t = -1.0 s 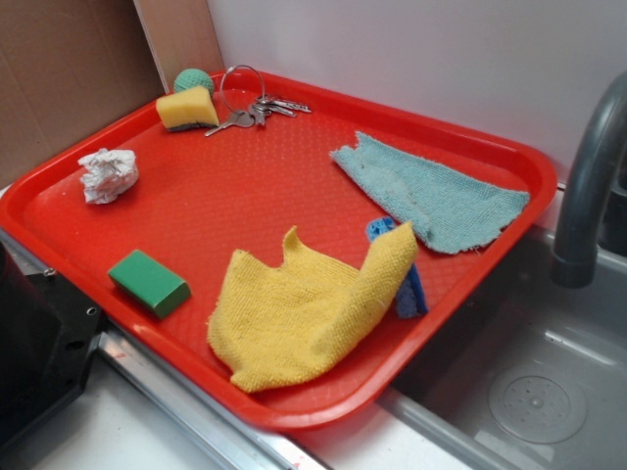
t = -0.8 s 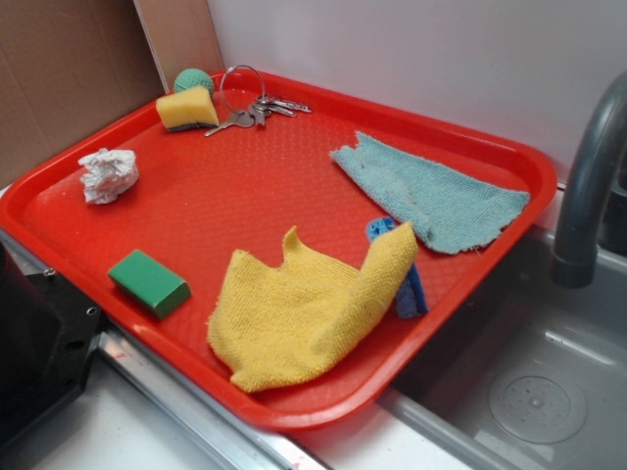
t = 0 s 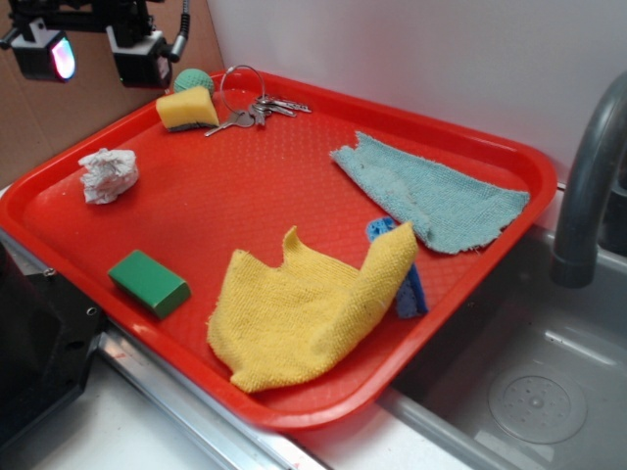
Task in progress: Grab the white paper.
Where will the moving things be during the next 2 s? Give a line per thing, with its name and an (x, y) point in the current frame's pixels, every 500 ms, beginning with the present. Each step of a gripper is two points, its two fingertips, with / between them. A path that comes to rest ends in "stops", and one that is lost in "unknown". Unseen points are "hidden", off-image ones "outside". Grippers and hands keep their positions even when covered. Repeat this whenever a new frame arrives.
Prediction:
crumpled white paper: (108, 175) (108, 175) (102, 181) (112, 106) (121, 30)
robot's right gripper: (70, 82)/(148, 86) (67, 141)/(139, 117) (91, 201)/(148, 186) (91, 164)/(118, 161) (130, 39)/(149, 44)

